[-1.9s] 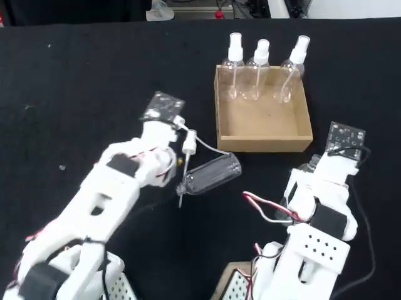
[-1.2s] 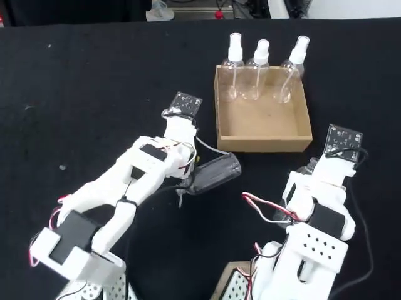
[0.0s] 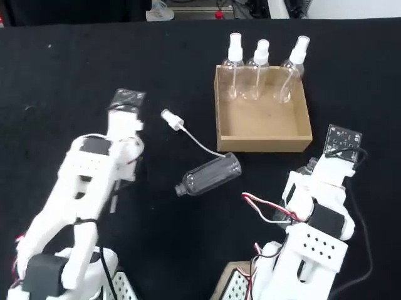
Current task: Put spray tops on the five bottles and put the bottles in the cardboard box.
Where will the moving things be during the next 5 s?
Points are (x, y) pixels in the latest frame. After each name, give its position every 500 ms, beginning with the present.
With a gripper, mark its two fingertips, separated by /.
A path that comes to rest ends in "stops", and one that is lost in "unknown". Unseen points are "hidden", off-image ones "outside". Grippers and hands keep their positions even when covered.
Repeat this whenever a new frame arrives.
white spray top with tube: (122, 169) (110, 184) (108, 187) (109, 186) (103, 183) (91, 179) (93, 171) (102, 127) (109, 75) (131, 78) (153, 84)
clear plastic bottle: (296, 193) (296, 193) (296, 193) (296, 193) (296, 193) (287, 191) (246, 178) (194, 158) (182, 153) stops
left gripper: (120, 152)/(133, 155) (103, 164)/(117, 166) (99, 165)/(115, 166) (96, 164)/(119, 164) (91, 164)/(118, 163) (88, 157)/(108, 157) (88, 142)/(104, 141) (87, 98)/(105, 94) (88, 51)/(110, 46) (111, 52)/(135, 50) (136, 58)/(161, 58)
right gripper: (288, 180)/(313, 191) (288, 180)/(313, 191) (288, 180)/(313, 191) (288, 180)/(313, 191) (288, 180)/(313, 191) (278, 178)/(304, 186) (232, 168)/(259, 163) (174, 151)/(201, 135) (161, 144)/(188, 128) (160, 146)/(188, 129) (161, 148)/(188, 131)

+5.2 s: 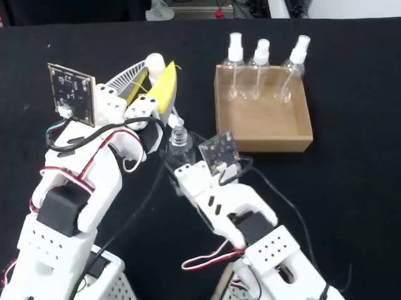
white spray top with tube: (164, 88) (161, 87) (162, 89) (165, 91) (167, 92) (171, 99) (178, 102) (185, 106) (192, 112) (194, 112) (200, 122)
clear plastic bottle: (182, 155) (182, 155) (182, 155) (182, 155) (182, 155) (182, 155) (182, 155) (185, 154) (190, 155) (196, 151) (197, 150)
left gripper: (148, 60)/(173, 62) (142, 61)/(169, 62) (145, 60)/(171, 62) (150, 62)/(175, 66) (154, 64)/(179, 70) (161, 71)/(185, 78) (174, 74)/(196, 82) (183, 78)/(205, 86) (192, 86)/(214, 94) (193, 86)/(215, 95) (199, 88)/(226, 102)
right gripper: (161, 149)/(188, 131) (161, 149)/(188, 131) (161, 149)/(188, 131) (161, 149)/(188, 131) (161, 149)/(188, 131) (161, 149)/(188, 131) (162, 149)/(189, 131) (166, 152)/(194, 131) (170, 154)/(199, 133) (177, 148)/(206, 127) (179, 147)/(208, 126)

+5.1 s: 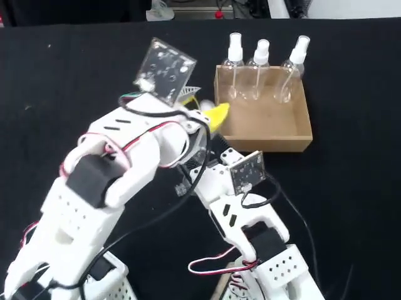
white spray top with tube: (201, 124) (200, 126) (199, 128) (201, 129) (213, 125) (226, 121) (236, 111) (242, 92) (248, 73) (248, 75) (245, 86)
clear plastic bottle: (197, 150) (197, 150) (197, 150) (200, 149) (211, 145) (223, 142) (232, 132) (239, 113) (245, 94) (244, 96) (240, 105)
left gripper: (200, 88)/(229, 104) (200, 93)/(223, 106) (199, 98)/(218, 108) (193, 104)/(209, 111) (171, 112)/(187, 118) (148, 120)/(164, 125) (133, 126)/(151, 129) (129, 127)/(151, 131) (125, 128)/(150, 132) stops
right gripper: (179, 147)/(208, 126) (178, 148)/(208, 126) (177, 148)/(208, 127) (179, 147)/(211, 126) (192, 139)/(224, 123) (204, 132)/(237, 120) (214, 120)/(247, 111) (220, 102)/(253, 94) (226, 84)/(259, 76) (226, 84)/(257, 78) (224, 90)/(254, 86)

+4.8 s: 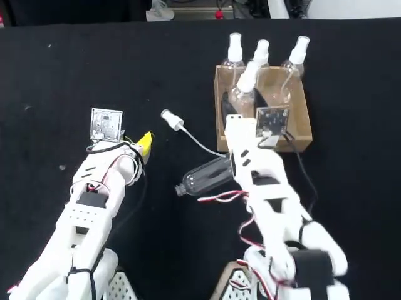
white spray top with tube: (246, 87) (243, 84) (241, 88) (242, 89) (241, 90) (239, 91) (239, 91) (239, 91) (244, 92) (237, 96) (233, 98)
clear plastic bottle: (241, 106) (239, 103) (237, 106) (238, 106) (237, 107) (236, 109) (236, 109) (236, 109) (239, 109) (234, 112) (232, 114)
right gripper: (224, 92)/(254, 88) (223, 88)/(253, 83) (222, 89)/(250, 86) (223, 91)/(251, 87) (222, 92)/(249, 88) (221, 93)/(247, 89) (221, 93)/(247, 89) (221, 93)/(247, 89) (225, 93)/(252, 89) (218, 99)/(246, 93) (215, 100)/(243, 93)

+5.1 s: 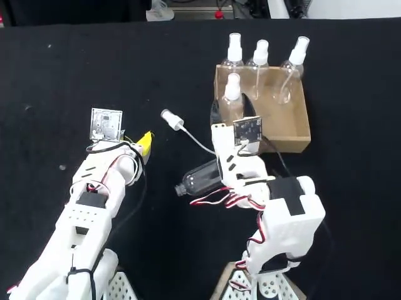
right gripper: (215, 100)/(242, 93) (215, 100)/(242, 93) (215, 100)/(242, 93) (215, 100)/(242, 93) (215, 100)/(242, 93) (215, 100)/(243, 93) (215, 100)/(248, 93) (215, 100)/(253, 94) (218, 104)/(257, 98) (221, 110)/(261, 104) (225, 112)/(268, 105)

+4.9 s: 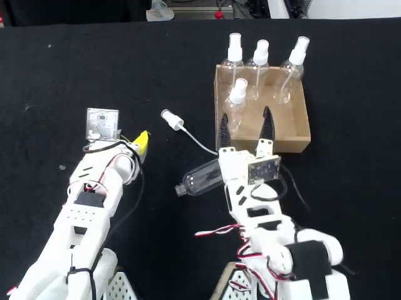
clear plastic bottle: (210, 174) (210, 174) (210, 174) (210, 174) (210, 174) hidden hidden (194, 174) (190, 184) (188, 190) (187, 193)
left gripper: (122, 129)/(147, 131) (119, 131)/(145, 132) (119, 129)/(145, 131) (117, 129)/(142, 131) (85, 132)/(108, 123) (81, 133)/(103, 122) (81, 133)/(103, 122) (80, 133)/(102, 122) (73, 133)/(96, 120) stops
right gripper: (225, 113)/(267, 106) (226, 106)/(270, 99) (251, 108)/(291, 115) (217, 131)/(248, 121) (200, 187)/(210, 156) (207, 193)/(206, 161) (207, 189)/(205, 164) (187, 185)/(200, 163) (181, 190)/(199, 173) (177, 195)/(197, 180) (177, 197)/(197, 182)

